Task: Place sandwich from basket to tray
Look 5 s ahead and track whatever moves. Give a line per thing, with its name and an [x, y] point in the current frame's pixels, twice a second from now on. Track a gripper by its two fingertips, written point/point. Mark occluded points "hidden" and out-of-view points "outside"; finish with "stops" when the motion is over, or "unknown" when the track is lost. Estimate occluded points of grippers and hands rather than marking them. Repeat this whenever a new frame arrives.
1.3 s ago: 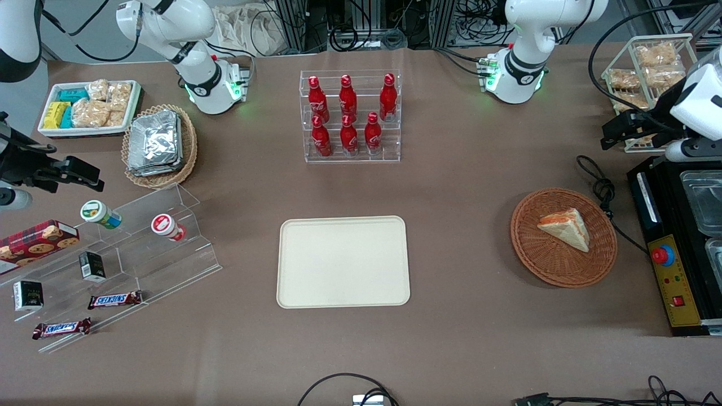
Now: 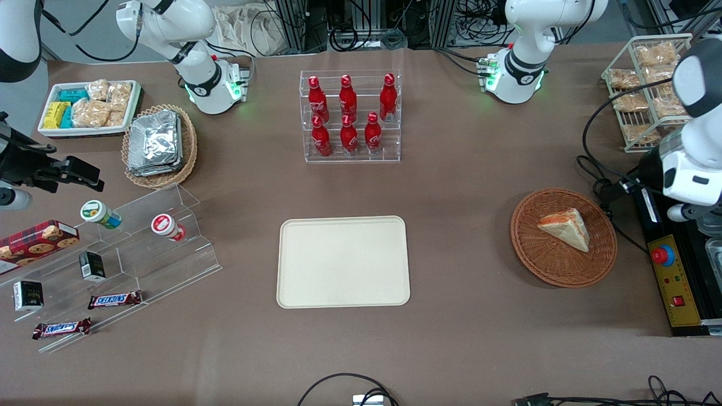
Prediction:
wrapped triangular sandwich: [566, 229] [566, 229] [566, 229] [566, 229] [566, 229] [568, 228] [565, 229] [543, 234] [504, 245] [463, 257] [423, 260]
gripper: [603, 199]/[636, 181] [591, 216]/[613, 194] [582, 228]/[594, 204] [567, 233]/[577, 210] [562, 235]/[570, 216] [564, 228]/[567, 223] [570, 216]/[575, 213] [540, 221]/[546, 219] [501, 231]/[508, 229] [461, 242]/[467, 241] [417, 246]/[423, 245]

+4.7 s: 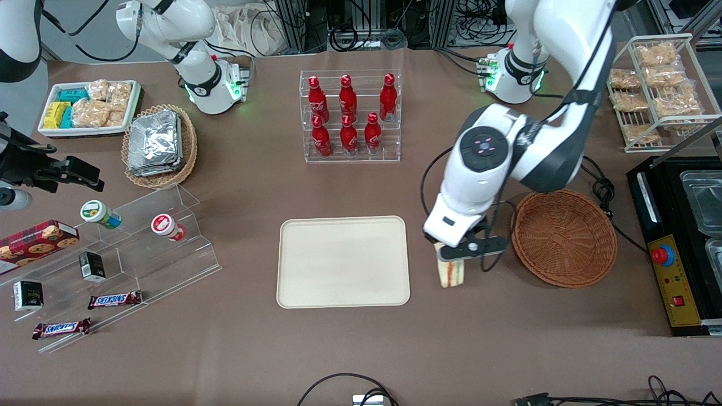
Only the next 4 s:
wrapped triangular sandwich: [450, 261] [411, 259] [398, 256] [385, 253] [379, 251] stops
gripper: [445, 244]/[452, 243] [406, 244]/[412, 244] [385, 245]/[391, 245] [379, 246]/[386, 246] [375, 243]/[386, 243] [367, 243]/[393, 244] [377, 254]/[410, 251] [435, 254]/[472, 242] [496, 260]/[533, 241]

